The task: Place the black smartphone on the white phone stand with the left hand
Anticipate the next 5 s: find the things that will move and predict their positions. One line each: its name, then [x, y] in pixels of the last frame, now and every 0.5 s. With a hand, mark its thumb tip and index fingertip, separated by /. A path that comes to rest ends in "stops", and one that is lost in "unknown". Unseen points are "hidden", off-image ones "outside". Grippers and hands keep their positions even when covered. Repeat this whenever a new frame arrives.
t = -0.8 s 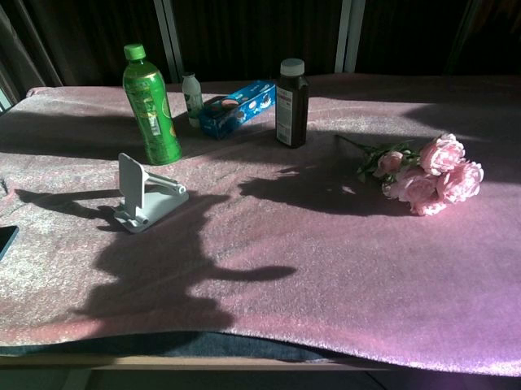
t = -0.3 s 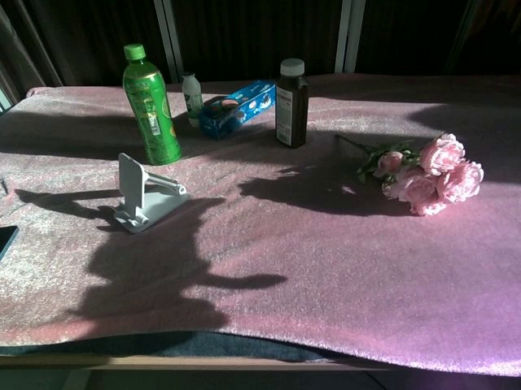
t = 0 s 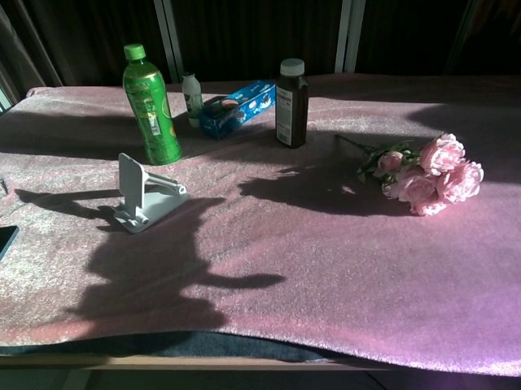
black smartphone with blue back: [5, 241] [5, 241] [7, 233] [3, 170] hidden [62, 129] [110, 156] [129, 156] stops
black five-fingered robot hand: outside outside outside outside outside [56, 128]/[62, 83] [110, 149]/[114, 115] [131, 142]/[131, 111] [131, 141]/[130, 111] [130, 144]/[129, 115] [132, 147]/[131, 118]

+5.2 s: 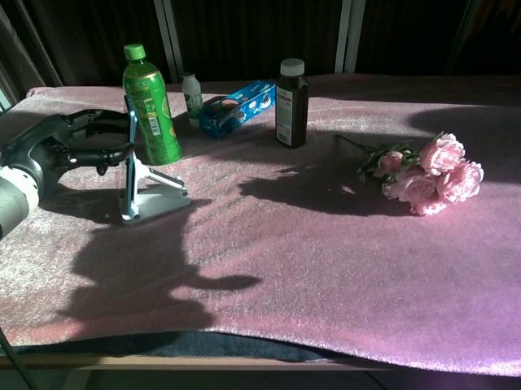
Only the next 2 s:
black five-fingered robot hand: [133, 145]/[133, 117] [137, 147]/[137, 118] [139, 151]/[141, 123] [143, 160]/[132, 114] outside

